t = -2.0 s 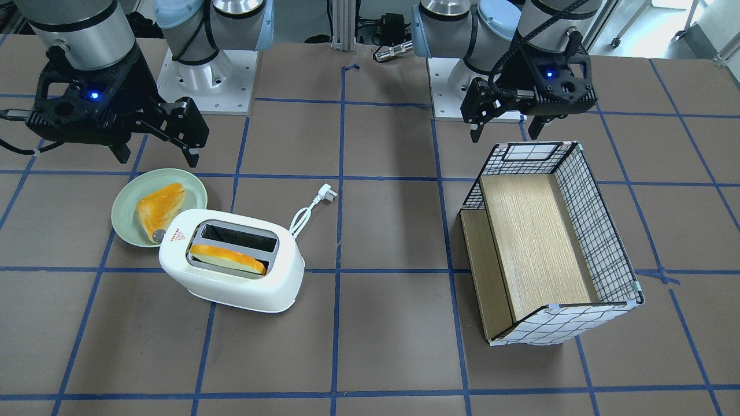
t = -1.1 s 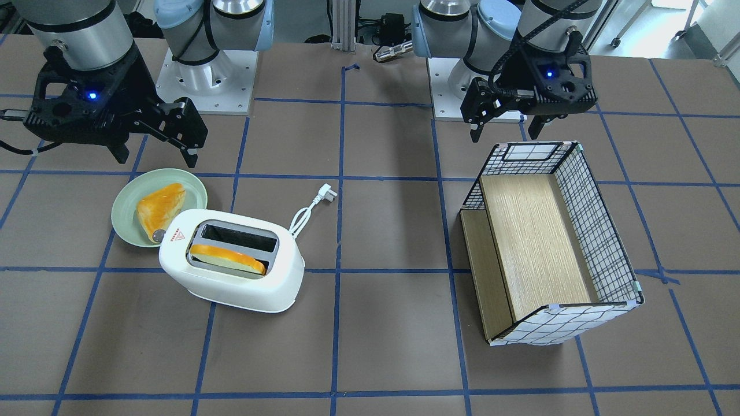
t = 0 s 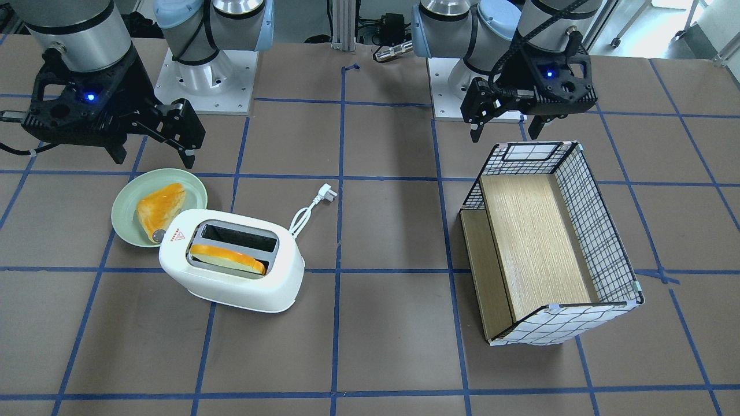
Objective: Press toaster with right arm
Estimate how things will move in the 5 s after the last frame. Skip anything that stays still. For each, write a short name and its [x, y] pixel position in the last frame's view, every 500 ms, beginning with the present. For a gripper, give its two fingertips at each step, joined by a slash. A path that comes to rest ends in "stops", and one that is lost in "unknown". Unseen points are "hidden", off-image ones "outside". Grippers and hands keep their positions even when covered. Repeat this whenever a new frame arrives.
robot's right gripper: [189, 163]/[125, 159] [181, 163]/[116, 162] [180, 163]/[115, 162] [187, 163]/[123, 163] [194, 162]/[131, 163] [168, 164]/[102, 168] [105, 176]/[43, 182] [91, 199]/[60, 196] [114, 214]/[112, 214] [128, 236]/[128, 236] [144, 241]/[144, 241]

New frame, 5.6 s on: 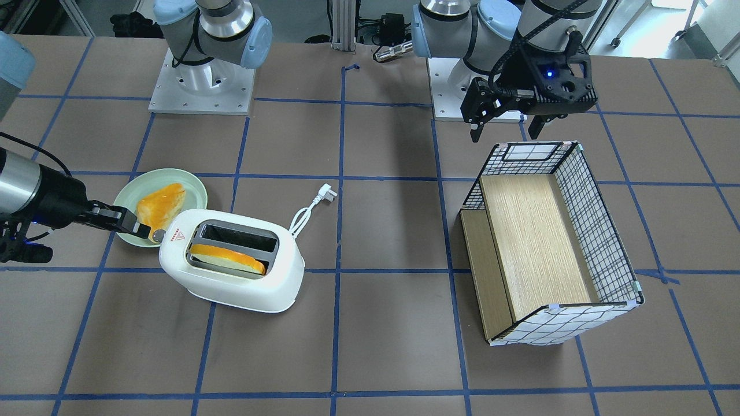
robot's right gripper: [148, 233]/[148, 233] [155, 229]/[155, 229] [159, 232]/[159, 232] [159, 235]/[159, 235] [164, 237]/[163, 237] [166, 240]/[166, 240] [169, 243]/[169, 243] [173, 247]/[173, 247] [176, 250]/[176, 250] [164, 249]/[164, 249] [150, 232]/[150, 232]

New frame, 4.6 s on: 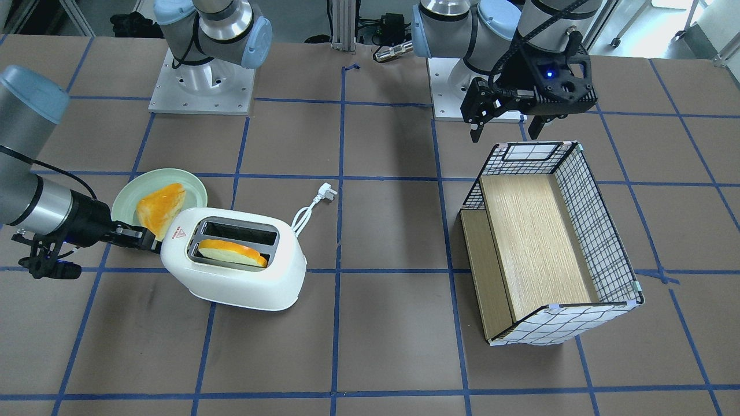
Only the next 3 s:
robot's right gripper: [161, 247]/[161, 247] [142, 224]/[142, 224] [89, 182]/[89, 182] [99, 155]/[95, 154] [174, 152]/[120, 144] [183, 148]/[117, 140] [199, 149]/[136, 144]

